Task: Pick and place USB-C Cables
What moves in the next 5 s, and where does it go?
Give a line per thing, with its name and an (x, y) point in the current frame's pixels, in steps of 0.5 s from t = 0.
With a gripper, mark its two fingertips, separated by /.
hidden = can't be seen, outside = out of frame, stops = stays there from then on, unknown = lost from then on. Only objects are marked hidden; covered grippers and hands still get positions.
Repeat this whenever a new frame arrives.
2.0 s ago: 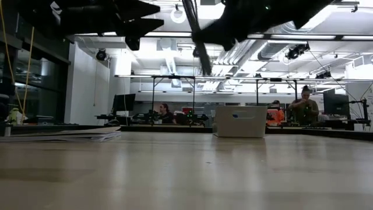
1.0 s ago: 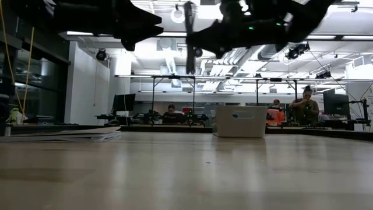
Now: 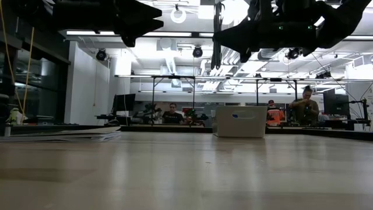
black coiled cable: (217, 35) (221, 62) (226, 89) (230, 111) hidden (242, 109) hidden hidden hidden hidden hidden
white plastic basket: (240, 121) (240, 121) (240, 121) (241, 121) (249, 121) stops
robot's right gripper: (213, 38)/(213, 38) (212, 39)/(212, 40) (222, 85)/(223, 85) (231, 118)/(232, 118) (238, 121)/(239, 121) (239, 110)/(239, 110) (250, 116)/(250, 116) (252, 125)/(254, 125) (248, 124)/(250, 124) (247, 125)/(249, 124) (244, 124)/(253, 123)

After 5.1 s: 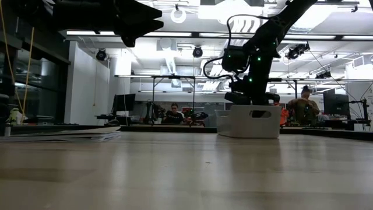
robot's left gripper: (163, 23)/(163, 15) (163, 23)/(163, 15) (163, 26)/(163, 19) (163, 23)/(163, 16) (163, 23)/(163, 16) (163, 23)/(163, 16) (164, 35)/(162, 23) (43, 91)/(41, 88) outside outside outside
robot's right gripper: (244, 125)/(254, 123) (241, 121)/(251, 120) (219, 80)/(226, 85) (225, 11)/(220, 23) (224, 18)/(220, 29) (224, 18)/(220, 29) (224, 20)/(220, 31) (224, 21)/(220, 32) (224, 23)/(220, 34) (223, 26)/(220, 36) (223, 26)/(220, 37)

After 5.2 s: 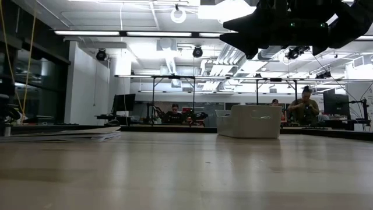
red coiled cable: hidden hidden (4, 131) (118, 68) (179, 34) (171, 37) (177, 31) (184, 29) (192, 32) (194, 33) (202, 37)
robot's left gripper: outside outside outside (132, 78)/(132, 78) (187, 35)/(187, 35) (174, 33)/(174, 33) (184, 28)/(184, 28) (189, 22)/(189, 22) (201, 30)/(201, 30) (200, 26)/(200, 26) (200, 29)/(200, 26)
robot's right gripper: (223, 26)/(220, 37) (223, 27)/(220, 39) (223, 28)/(220, 39) (223, 28)/(220, 39) (223, 28)/(220, 39) (223, 25)/(220, 38) (195, 21)/(194, 33) (186, 11)/(184, 25) (187, 5)/(184, 20) (186, 13)/(184, 21) (185, 19)/(185, 20)

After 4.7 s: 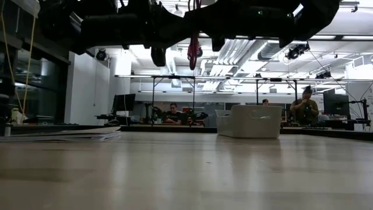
red coiled cable: (194, 33) (208, 40) (222, 48) (236, 55) (236, 72) (236, 90) (230, 107) hidden hidden hidden hidden
robot's left gripper: (200, 27)/(200, 26) (199, 30)/(199, 24) (169, 33)/(169, 23) (136, 22)/(135, 13) (136, 22)/(134, 12) (136, 19)/(134, 9) stops
robot's right gripper: (185, 16)/(185, 18) (189, 23)/(189, 24) (214, 48)/(214, 48) (226, 46)/(226, 46) (226, 46)/(226, 46) (228, 67)/(228, 67) (230, 110)/(230, 110) (237, 128)/(237, 127) (236, 129)/(236, 129) (234, 128)/(241, 127) (230, 110)/(237, 109)

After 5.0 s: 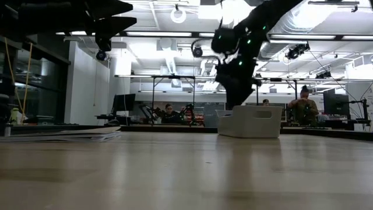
robot's left gripper: (136, 19)/(134, 9) (136, 18)/(134, 8) (136, 16)/(133, 7) (136, 16)/(133, 7) (120, 10)/(119, 5) (99, 33)/(99, 33) (96, 51)/(96, 51) (95, 48)/(95, 48) stops
robot's right gripper: (230, 110)/(237, 109) (215, 57)/(217, 66) (216, 13)/(214, 24) (216, 22)/(214, 33) (216, 29)/(214, 39) (216, 29)/(214, 39) (217, 35)/(215, 45) (217, 37)/(216, 48) (245, 53)/(245, 54) (276, 58)/(276, 58) (291, 53)/(290, 53)

